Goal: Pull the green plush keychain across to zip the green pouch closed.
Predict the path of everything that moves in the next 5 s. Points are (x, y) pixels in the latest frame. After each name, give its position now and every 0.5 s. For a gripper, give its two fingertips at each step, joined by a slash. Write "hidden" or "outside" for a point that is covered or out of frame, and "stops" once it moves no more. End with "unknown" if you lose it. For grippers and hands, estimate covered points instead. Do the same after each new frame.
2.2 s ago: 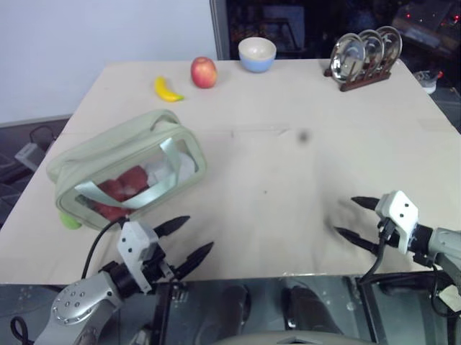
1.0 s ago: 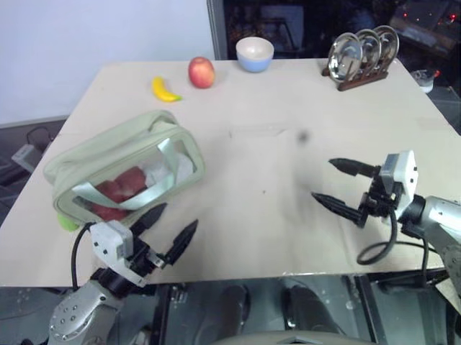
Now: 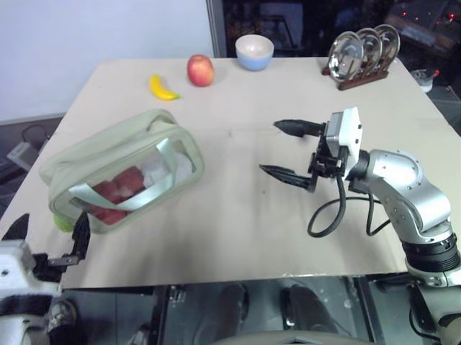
green pouch with clear window: (123, 170) (156, 159) (198, 146) (222, 147) (226, 147) (229, 148) (230, 144) stops
green plush keychain: (66, 218) (104, 205) (150, 188) (170, 180) (172, 172) (174, 165) (173, 158) (176, 157) (167, 140) (154, 119) (163, 104)
left gripper: (29, 213)/(86, 210) (85, 186)/(123, 185) (144, 168)/(167, 167) (168, 159)/(185, 162) (168, 156)/(183, 162) (167, 152)/(181, 162) (151, 158)/(167, 164) (161, 160)/(176, 168) (153, 142)/(164, 150) (140, 119)/(146, 126) (152, 100)/(156, 115)
right gripper: (273, 124)/(259, 165) (282, 122)/(266, 163) (291, 119)/(273, 160) (289, 120)/(273, 157) (271, 123)/(261, 149) (252, 125)/(249, 142) (252, 133)/(249, 141) stops

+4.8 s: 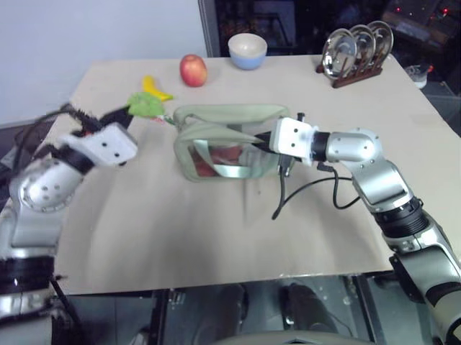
green plush keychain: (147, 106) (187, 101) (197, 103) (199, 103) (199, 103) (199, 103) (202, 103) (203, 106) (200, 85) (200, 101) (204, 103)
left gripper: (133, 106)/(135, 111) (181, 93)/(188, 119) (158, 88)/(176, 115) (155, 155)/(173, 167) (165, 151)/(179, 158) (171, 150)/(181, 152) (174, 152)/(183, 153) (174, 154)/(183, 155) (174, 147)/(183, 147) (181, 149)/(190, 150) (184, 151)/(194, 152)
right gripper: (254, 135)/(252, 144) (249, 133)/(246, 141) (246, 134)/(243, 142) (246, 135)/(243, 143) (240, 108)/(235, 124) (233, 74)/(224, 101) (214, 92)/(195, 111) (212, 101)/(204, 111) (212, 83)/(206, 89) (210, 100)/(201, 114) (206, 101)/(197, 120)

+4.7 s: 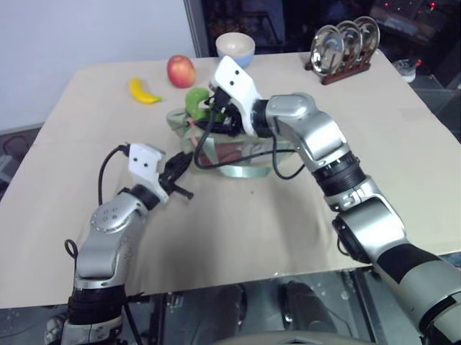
green pouch with clear window: (233, 139) (234, 137) (234, 135) (235, 133) (236, 132) (235, 131) (234, 129) (227, 126) (224, 124) (223, 123) (226, 126)
green plush keychain: (202, 105) (204, 102) (206, 100) (206, 99) (201, 100) (200, 91) (206, 66) (265, 60) (295, 58) (306, 58) (306, 79)
left gripper: (184, 151)/(194, 152) (184, 150)/(194, 152) (184, 150)/(194, 151) (184, 150)/(194, 151) (185, 151)/(194, 152) (186, 150)/(195, 151) (183, 147)/(192, 147) (176, 147)/(184, 147) (172, 148)/(181, 148) stops
right gripper: (205, 101)/(194, 123) (207, 101)/(198, 117) (209, 101)/(203, 112) (207, 101)/(199, 109) (201, 99)/(187, 109) (199, 90)/(189, 95) (203, 65)/(195, 69) (263, 60)/(256, 63) (295, 58)/(288, 61) (307, 60)/(300, 63) (306, 79)/(299, 83)

